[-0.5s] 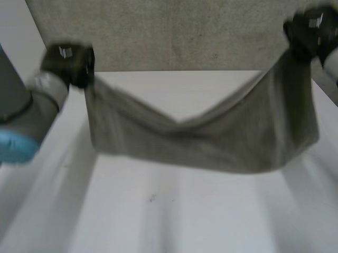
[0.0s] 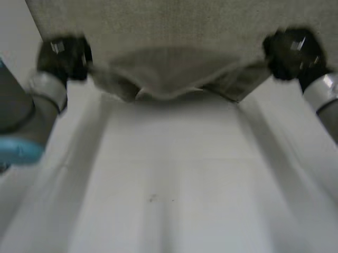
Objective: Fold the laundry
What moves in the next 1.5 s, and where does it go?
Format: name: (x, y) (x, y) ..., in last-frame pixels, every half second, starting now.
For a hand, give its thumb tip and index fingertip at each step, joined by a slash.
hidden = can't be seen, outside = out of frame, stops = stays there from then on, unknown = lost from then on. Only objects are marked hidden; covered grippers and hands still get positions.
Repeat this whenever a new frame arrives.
gray towel: (176, 74) (176, 116) (176, 125) (174, 125)
left hand: (84, 73)/(90, 64) (73, 129)/(78, 121) (71, 140)/(75, 133) (71, 140)/(76, 133)
right hand: (275, 71)/(268, 61) (259, 149)/(253, 137) (257, 169)/(250, 151) (259, 152)/(255, 142)

